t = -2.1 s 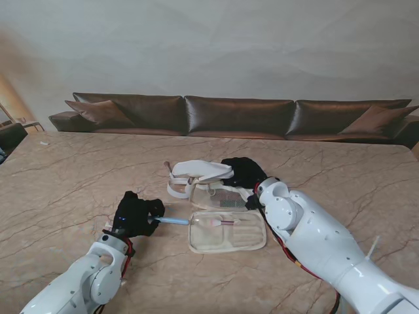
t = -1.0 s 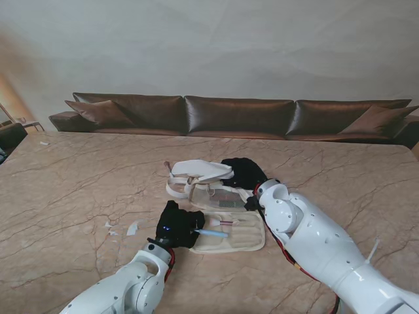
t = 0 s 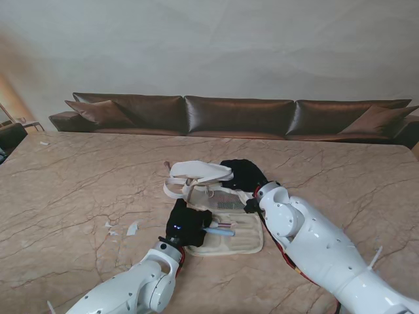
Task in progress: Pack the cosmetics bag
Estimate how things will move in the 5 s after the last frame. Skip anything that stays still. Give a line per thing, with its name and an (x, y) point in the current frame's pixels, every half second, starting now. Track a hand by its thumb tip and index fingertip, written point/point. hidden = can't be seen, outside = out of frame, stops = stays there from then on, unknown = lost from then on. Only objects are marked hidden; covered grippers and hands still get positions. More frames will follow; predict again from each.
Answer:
white cosmetics bag: (215, 207) (215, 207) (215, 207) (215, 207) (215, 208) (216, 208) (221, 208) (228, 208) (230, 208) stops
blue makeup brush: (208, 230) (205, 230) (211, 233) (221, 234) (226, 234) (231, 234) (233, 234) (239, 235) (242, 235) stops
pink makeup brush: (227, 225) (227, 226) (227, 226) (228, 226) (230, 225) (231, 225) (233, 224) (240, 225) (242, 225) stops
left hand: (205, 231)/(208, 225) (202, 232)/(204, 225) (208, 235)/(211, 228) (219, 236)/(222, 228) (228, 238)/(231, 228) (237, 239)/(240, 228) (207, 226)/(205, 215) (174, 201)/(176, 194) (171, 190)/(177, 181) (170, 188)/(176, 180) (170, 185)/(175, 179)
right hand: (219, 184)/(220, 165) (219, 184)/(219, 165) (219, 184)/(219, 165) (220, 184)/(220, 165) (220, 184)/(220, 165) (220, 184)/(220, 165) (226, 184)/(227, 166) (234, 184)/(234, 166) stops

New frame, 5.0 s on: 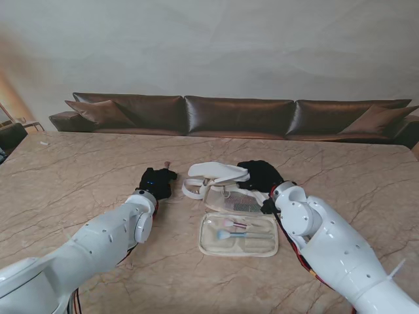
white makeup brush with brown bristles: (168, 174) (163, 181) (160, 190) (160, 190) (160, 190) (159, 193) (155, 197) stops
left hand: (170, 185)/(175, 179) (167, 191)/(172, 185) (164, 201)/(171, 196) (162, 197)/(168, 190) (160, 193)/(166, 185) (158, 192)/(163, 183) (155, 197)/(159, 187) (152, 198)/(157, 189) (153, 198)/(155, 192) stops

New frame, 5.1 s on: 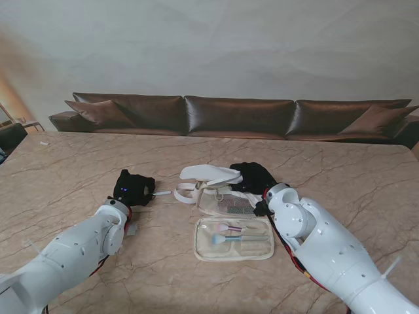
white makeup brush with brown bristles: (153, 194) (150, 196) (145, 202) (144, 208) (145, 209) (147, 209) (147, 209) (146, 209) (144, 208) (143, 207) (141, 204)
left hand: (151, 196)/(153, 190) (147, 197)/(150, 192) (143, 203)/(146, 198) (143, 209)/(146, 204) (143, 211)/(146, 205) (143, 211)/(145, 204) (144, 211)/(141, 200) (143, 214)/(145, 206) (141, 210)/(144, 205) (142, 209)/(145, 203) (139, 206)/(142, 201)

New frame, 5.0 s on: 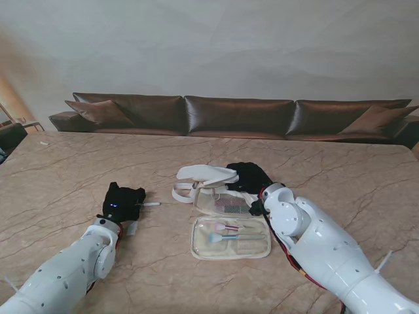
white makeup brush with brown bristles: (141, 204) (141, 215) (146, 216) (157, 220) (176, 235) (185, 237) (194, 240) (199, 242) (199, 242) (199, 245) (205, 248)
left hand: (139, 206)/(142, 201) (139, 215)/(141, 210) (142, 217)/(145, 212) (153, 221)/(156, 216) (171, 236)/(175, 230) (178, 236)/(182, 229) (185, 237)/(190, 228) (190, 239)/(195, 229) (193, 245)/(196, 237) (195, 247)/(197, 241) (200, 250)/(202, 244)

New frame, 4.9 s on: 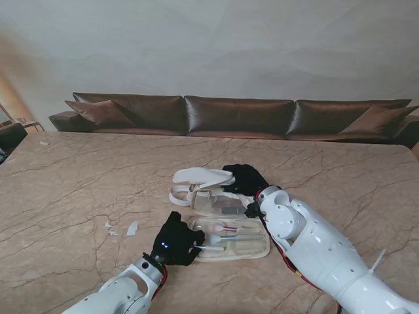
blue makeup brush: (234, 237) (234, 238) (234, 238) (234, 238) (235, 238) (236, 237) (236, 237) (236, 237) (235, 237) (236, 235) (234, 227)
white makeup brush with brown bristles: (204, 247) (211, 251) (219, 253) (227, 253) (237, 253) (241, 253) (241, 253) (241, 252) (240, 252) (242, 249) (239, 237)
left hand: (198, 249)/(201, 243) (207, 253)/(209, 247) (215, 255)/(217, 249) (223, 255)/(225, 249) (235, 256)/(236, 248) (238, 254)/(240, 242) (214, 247)/(216, 236) (174, 245)/(176, 240) (182, 263)/(185, 259) (193, 271)/(200, 261) (205, 257)/(212, 244)

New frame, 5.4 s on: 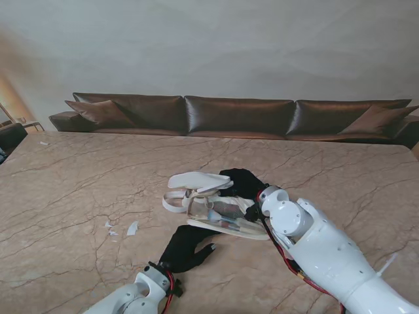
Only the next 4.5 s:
white cosmetics bag: (216, 206) (215, 212) (215, 214) (216, 212) (217, 209) stops
left hand: (215, 246)/(221, 232) (215, 247)/(217, 233) (218, 245)/(219, 230) (222, 240)/(221, 225) (225, 236)/(225, 220) (224, 234)/(228, 218) (218, 232)/(221, 219) (201, 234)/(198, 224) (196, 222)/(193, 180) (208, 224)/(214, 178)
right hand: (218, 193)/(219, 173) (215, 199)/(217, 182) (216, 203)/(205, 191) (219, 212)/(206, 190) (222, 216)/(208, 187) (221, 215)/(208, 187) (222, 220)/(212, 185) (221, 218)/(212, 184) (218, 216)/(212, 183) (217, 217)/(212, 183)

